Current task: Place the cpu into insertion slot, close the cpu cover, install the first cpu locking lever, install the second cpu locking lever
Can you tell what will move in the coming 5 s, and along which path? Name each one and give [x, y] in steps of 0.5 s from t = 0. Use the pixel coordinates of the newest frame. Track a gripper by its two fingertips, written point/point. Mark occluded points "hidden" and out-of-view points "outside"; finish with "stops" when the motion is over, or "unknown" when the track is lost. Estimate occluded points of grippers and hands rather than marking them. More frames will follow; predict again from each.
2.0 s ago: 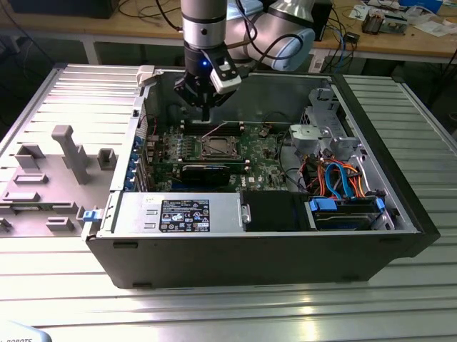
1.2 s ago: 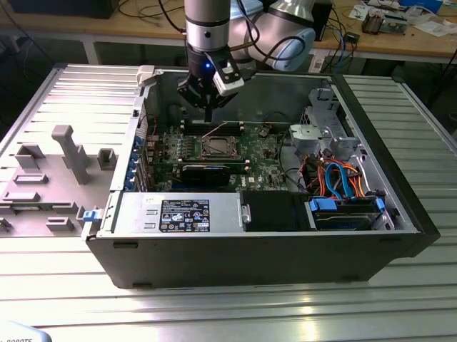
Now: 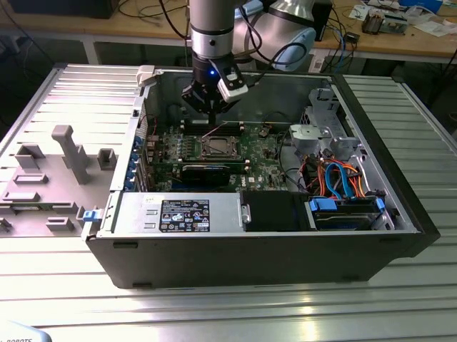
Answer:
gripper: [212, 125]/[212, 125] [212, 125]/[212, 125] [212, 125]/[212, 125] [212, 126]/[212, 126] [213, 126]/[213, 126] [214, 126]/[214, 126] [215, 127]/[215, 127] [216, 127]/[216, 127] [218, 127]/[218, 127] [220, 128]/[220, 128] [222, 128]/[222, 128]

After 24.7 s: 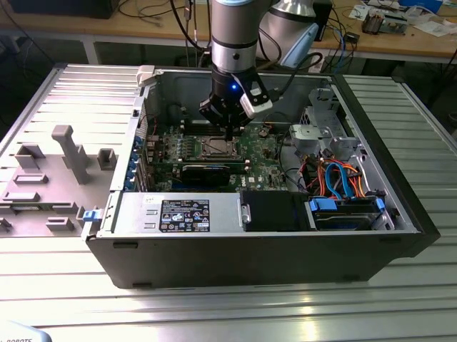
gripper: [229, 139]/[228, 139] [229, 139]/[228, 139] [229, 139]/[228, 139] [229, 139]/[228, 139] [229, 139]/[228, 139] [225, 140]/[225, 140] [225, 142]/[225, 142] [225, 142]/[225, 142] [225, 142]/[225, 142] [225, 144]/[224, 144] [223, 148]/[223, 148]

